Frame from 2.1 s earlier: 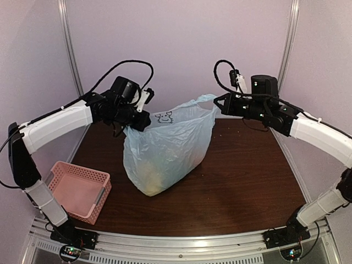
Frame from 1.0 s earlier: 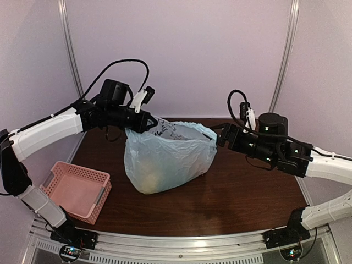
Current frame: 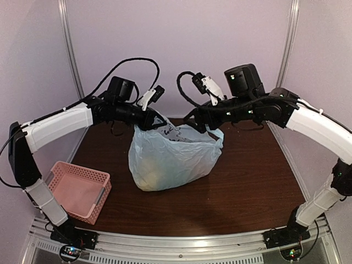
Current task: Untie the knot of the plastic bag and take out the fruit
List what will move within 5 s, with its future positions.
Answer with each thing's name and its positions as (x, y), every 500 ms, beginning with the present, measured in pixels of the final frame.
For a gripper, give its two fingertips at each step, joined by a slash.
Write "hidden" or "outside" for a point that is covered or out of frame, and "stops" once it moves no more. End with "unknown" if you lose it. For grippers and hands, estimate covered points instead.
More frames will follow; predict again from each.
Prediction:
light blue plastic bag: (173, 155) (175, 157) (177, 154) (180, 149) (183, 150) (183, 150) (183, 150) (186, 149) (184, 149) (181, 151) (181, 151)
orange: hidden hidden hidden hidden hidden hidden hidden (201, 188) (196, 189) (190, 190) (190, 190)
robot's left gripper: (167, 123)/(167, 123) (177, 124)/(177, 124) (176, 122)/(178, 124) (157, 99)/(170, 105) (140, 111)/(154, 113) (152, 144)/(169, 148) (157, 146)/(161, 147) (153, 130)/(153, 130) (156, 120)/(160, 120) (145, 122)/(158, 121) (159, 141)/(172, 139)
robot's right gripper: (184, 120)/(201, 110) (177, 129)/(190, 117) (185, 132)/(186, 132) (203, 113)/(203, 113) (207, 116)/(207, 116) (206, 114)/(206, 114) (206, 114)/(206, 114) (202, 116)/(202, 116) (197, 131)/(197, 131) (196, 125)/(196, 125) (196, 124)/(196, 124)

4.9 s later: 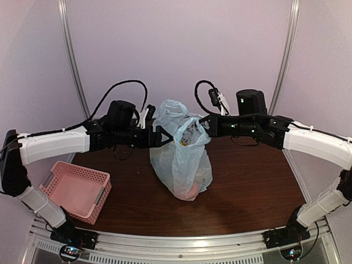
light blue plastic bag: (181, 151) (181, 151) (182, 152) (184, 152) (185, 155) (182, 155) (181, 154) (181, 150) (180, 147) (178, 143) (179, 142)
orange: (190, 190) (190, 190) (189, 191) (190, 188) (193, 184) (193, 185) (193, 184) (194, 181) hidden hidden hidden
robot's left gripper: (159, 140)/(172, 138) (163, 138)/(177, 136) (164, 151)/(168, 151) (147, 155)/(147, 155) (134, 153)/(144, 153) (144, 108)/(160, 118) (162, 117)/(182, 132) (167, 117)/(167, 118) (169, 102)/(170, 102) (161, 111)/(161, 111) (152, 110)/(152, 111)
robot's right gripper: (196, 124)/(196, 124) (196, 125)/(196, 125) (200, 127)/(200, 127) (216, 118)/(216, 118) (222, 118)/(222, 118) (215, 119)/(215, 119) (214, 117)/(214, 117) (213, 113)/(213, 113) (199, 101)/(199, 101) (196, 100)/(209, 99) (204, 99)/(216, 98)

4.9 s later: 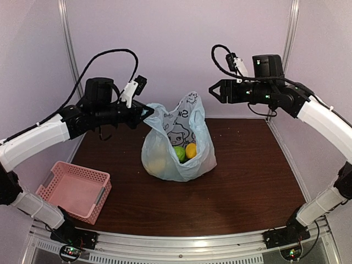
light blue plastic bag: (179, 142) (179, 142) (178, 143) (178, 143) (179, 142) (181, 141) (180, 144) (177, 151) (175, 150) (173, 150) (171, 150)
dark green cucumber: (183, 162) (183, 162) (183, 162) hidden hidden hidden hidden hidden hidden hidden (177, 167)
robot's left gripper: (153, 111)/(154, 111) (150, 112)/(150, 112) (150, 111)/(150, 112) (149, 111)/(149, 111) (147, 110)/(148, 110) (146, 109)/(146, 109) (130, 128)/(130, 128) (120, 142)/(120, 142) (127, 127)/(127, 127) (123, 111)/(135, 110) (116, 100)/(135, 102)
robot's right gripper: (209, 91)/(222, 90) (192, 125)/(205, 120) (187, 129)/(202, 118) (196, 128)/(207, 118) (221, 110)/(221, 110) (232, 133)/(232, 133) (236, 129)/(236, 129) (231, 141)/(231, 141) (203, 161)/(203, 161) (187, 168)/(187, 168) (190, 165)/(190, 165)

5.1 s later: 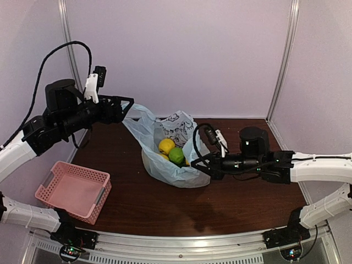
dark green cucumber: (177, 167) hidden hidden hidden hidden hidden hidden (171, 159) (171, 140) (163, 126) (110, 108)
robot's left gripper: (115, 99)/(133, 101) (172, 122)/(181, 127) (174, 151)/(181, 156) (167, 163)/(173, 169) (163, 166)/(170, 176) (166, 163)/(173, 174) (165, 170)/(171, 180) (165, 167)/(170, 174) (169, 140)/(175, 146) (162, 124)/(168, 129) (110, 107)/(117, 106)
robot's right gripper: (191, 164)/(191, 164) (199, 156)/(199, 156) (203, 152)/(203, 152) stops

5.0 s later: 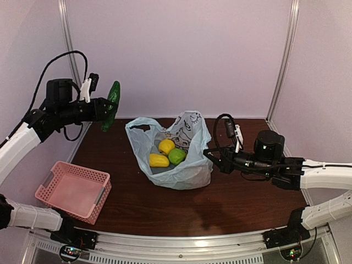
dark green cucumber: (111, 106) (90, 144) (78, 168) (75, 180) (84, 182) (87, 183) stops
robot's left gripper: (110, 107)/(117, 106) (81, 152)/(88, 148) (74, 171)/(80, 164) (71, 180)/(76, 173) (69, 184)/(79, 171) (69, 155)/(83, 144) (102, 120)/(113, 119) (172, 120)/(178, 127) (183, 146)/(190, 150) (183, 160)/(191, 164) (191, 164)/(201, 170)
robot's right gripper: (204, 152)/(204, 152) (204, 152)/(204, 152) (204, 153)/(204, 153) (204, 152)/(204, 152) (203, 154)/(203, 154) (203, 153)/(203, 153) (205, 151)/(205, 151) (209, 147)/(209, 147) (214, 144)/(214, 144) (213, 146)/(213, 146) (212, 146)/(212, 146)

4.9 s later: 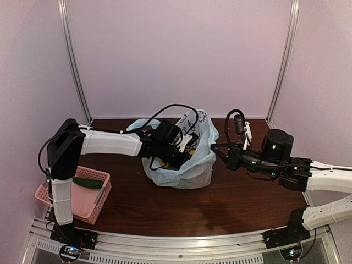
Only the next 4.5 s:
orange: hidden hidden hidden hidden (190, 146) (172, 130) (153, 114) (134, 103) (111, 131) (88, 158)
robot's left gripper: (189, 163)/(199, 168) (194, 168)/(206, 174) (196, 168)/(208, 173) (195, 165)/(206, 170) (182, 144)/(195, 149) (168, 140)/(181, 145) (165, 107)/(177, 111) (119, 100)/(132, 99) (86, 153)/(100, 149) (77, 165)/(90, 158)

